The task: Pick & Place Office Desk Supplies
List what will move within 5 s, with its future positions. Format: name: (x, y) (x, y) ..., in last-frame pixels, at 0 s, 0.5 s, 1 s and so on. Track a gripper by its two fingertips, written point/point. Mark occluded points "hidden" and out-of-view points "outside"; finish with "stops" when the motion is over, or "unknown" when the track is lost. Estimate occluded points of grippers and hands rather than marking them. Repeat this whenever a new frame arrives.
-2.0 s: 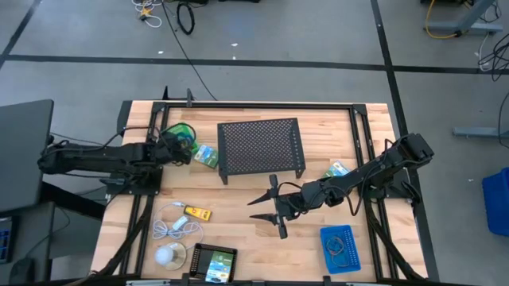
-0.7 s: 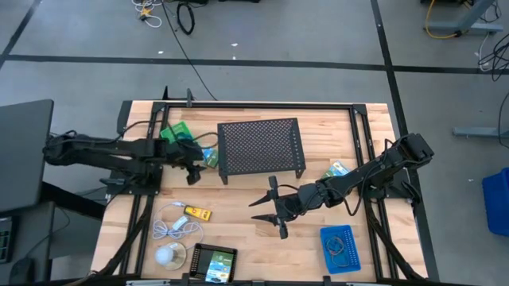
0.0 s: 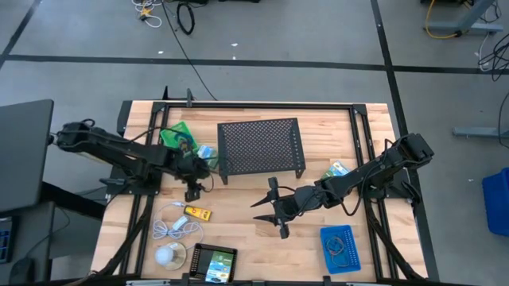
green and blue small box: (207, 156) (207, 158) (208, 159) (209, 162) (214, 174) (215, 177) (217, 177) (217, 181) (217, 187) (218, 191) (218, 194)
robot's left gripper: (204, 179)/(204, 189) (197, 193)/(196, 203) (205, 165)/(206, 175) (210, 166)/(209, 176) (213, 186)/(211, 197) (220, 196)/(218, 207) (206, 179)/(206, 190) (213, 196)/(212, 207) (232, 204)/(229, 215) (208, 198)/(207, 208) (206, 180)/(206, 187)

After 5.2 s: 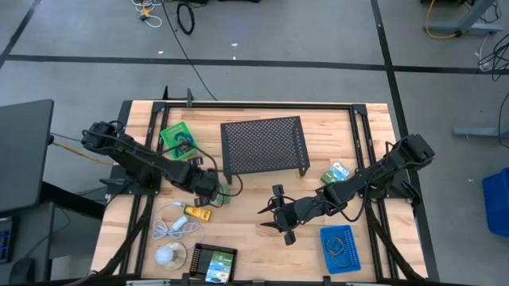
green and blue small box: (219, 195) (223, 201) (230, 207) (234, 209) (234, 209) (236, 209) (240, 211) (242, 211) (247, 209) stops
robot's left gripper: (206, 180)/(207, 182) (206, 192)/(206, 192) (220, 202)/(220, 202) (232, 206)/(232, 206) (212, 210)/(212, 210) (224, 213)/(224, 213) (229, 216)/(229, 216) (230, 219)/(230, 219) (240, 216)/(240, 216) stops
robot's right gripper: (260, 225)/(258, 214) (261, 227)/(259, 216) (263, 227)/(261, 216) (267, 233)/(264, 223) (266, 230)/(265, 220) (270, 230)/(268, 220) (271, 230)/(268, 220) (266, 227)/(264, 218) (263, 223)/(261, 212) (259, 214)/(257, 204) (263, 218)/(261, 210)

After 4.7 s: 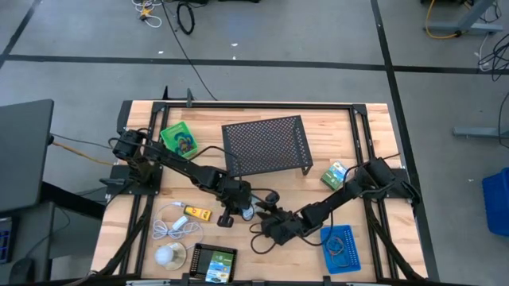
robot's right gripper: (259, 211)/(258, 202) (265, 219)/(263, 210) (265, 207)/(263, 197) (264, 206)/(262, 199) (264, 210)/(263, 208) (264, 221)/(264, 213) (263, 229)/(262, 220) (255, 226)/(254, 217) (255, 222)/(256, 213) (256, 224)/(256, 216) (260, 223)/(260, 214)

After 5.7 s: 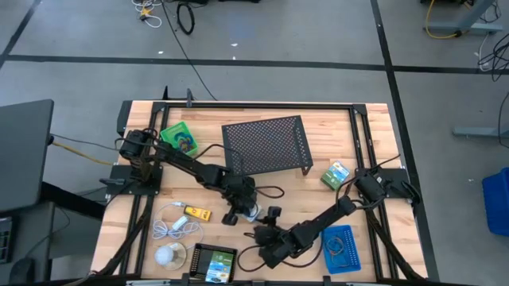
green and blue small box: (251, 209) (252, 210) (253, 210) (252, 209) (251, 209) (250, 208) (250, 208) (248, 206) (247, 200) (247, 199) (248, 204)
robot's left gripper: (248, 214)/(248, 214) (250, 214)/(249, 214) (250, 214)/(250, 214) (250, 214)/(249, 214) (249, 215)/(249, 215) (243, 217)/(243, 217) (229, 208)/(229, 208) stops
robot's right gripper: (256, 231)/(258, 223) (259, 230)/(262, 221) (257, 228)/(260, 219) (266, 220)/(270, 212) (265, 218)/(268, 210) (262, 219)/(263, 212) (258, 221)/(258, 215) (257, 218)/(255, 212) (253, 210)/(253, 208) (252, 209)/(252, 209) (249, 212)/(249, 212)

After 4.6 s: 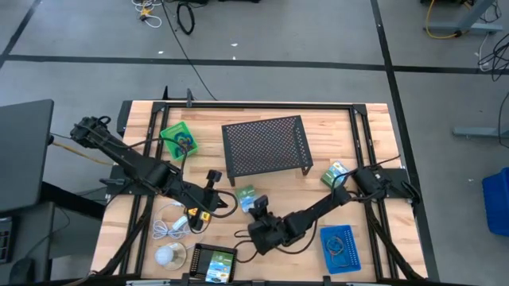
green and blue small box: (247, 199) (248, 205) (241, 214) (234, 224) (232, 239) (227, 249) (221, 257) (217, 261) stops
robot's left gripper: (227, 206)/(227, 206) (227, 205)/(227, 205) (223, 196)/(223, 196) (212, 183)/(212, 183) (206, 177)/(206, 177) (205, 176)/(205, 176) (204, 175)/(204, 175) (201, 173)/(201, 173) (201, 172)/(201, 172) (196, 186)/(196, 186) (200, 193)/(200, 193)
robot's right gripper: (251, 210)/(251, 210) (249, 213)/(249, 213) (244, 217)/(244, 217) (237, 228)/(237, 228) (234, 246)/(234, 246) (231, 261)/(231, 261) (224, 265)/(224, 265) (217, 260)/(217, 260) (221, 241)/(221, 241) (236, 222)/(236, 222) (224, 218)/(224, 217)

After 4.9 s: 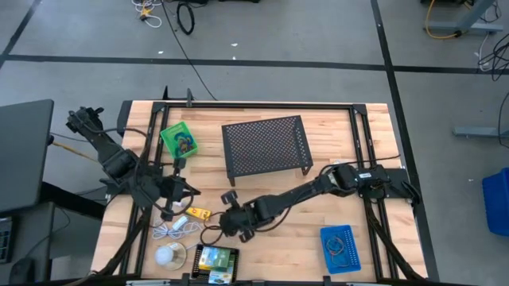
white bulb lamp: (170, 255) (170, 255) (170, 255) (170, 255) (170, 255) (167, 256) (154, 260) stops
robot's left gripper: (200, 193)/(200, 193) (201, 192)/(201, 192) (202, 190)/(202, 190) (203, 196)/(203, 197) (203, 228)/(203, 228) (193, 252)/(193, 252) (188, 262)/(188, 262) (191, 262)/(191, 262) (196, 261)/(196, 261) stops
robot's right gripper: (228, 217)/(227, 216) (220, 205)/(219, 200) (224, 227)/(221, 218) (229, 260)/(224, 250) (232, 274)/(227, 263) (243, 264)/(240, 254) (244, 260)/(243, 255) (244, 258)/(244, 258) stops

